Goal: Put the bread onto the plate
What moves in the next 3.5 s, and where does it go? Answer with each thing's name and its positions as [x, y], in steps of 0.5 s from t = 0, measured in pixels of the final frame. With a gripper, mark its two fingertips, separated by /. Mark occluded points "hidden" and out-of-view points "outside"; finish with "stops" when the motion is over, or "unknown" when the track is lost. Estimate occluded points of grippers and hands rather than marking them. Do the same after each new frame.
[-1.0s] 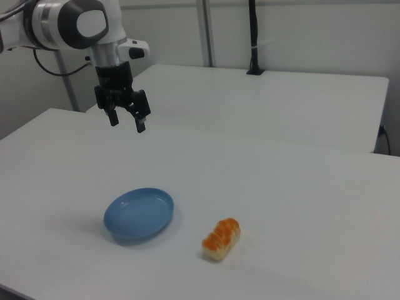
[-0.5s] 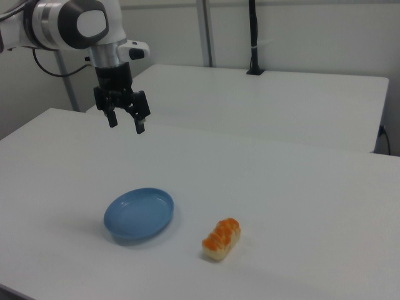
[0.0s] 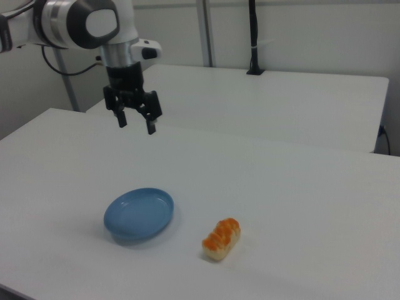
golden bread roll: [221, 239] [221, 239] [216, 233] [209, 225] [188, 214] [153, 200] [142, 203] [146, 212]
gripper: [152, 133]/[126, 127] [212, 178]/[183, 170] [238, 232]/[210, 223] [231, 239]/[216, 234] [191, 199]/[177, 196] [151, 187]/[138, 185] [151, 201]/[129, 197] [137, 159]/[112, 155]

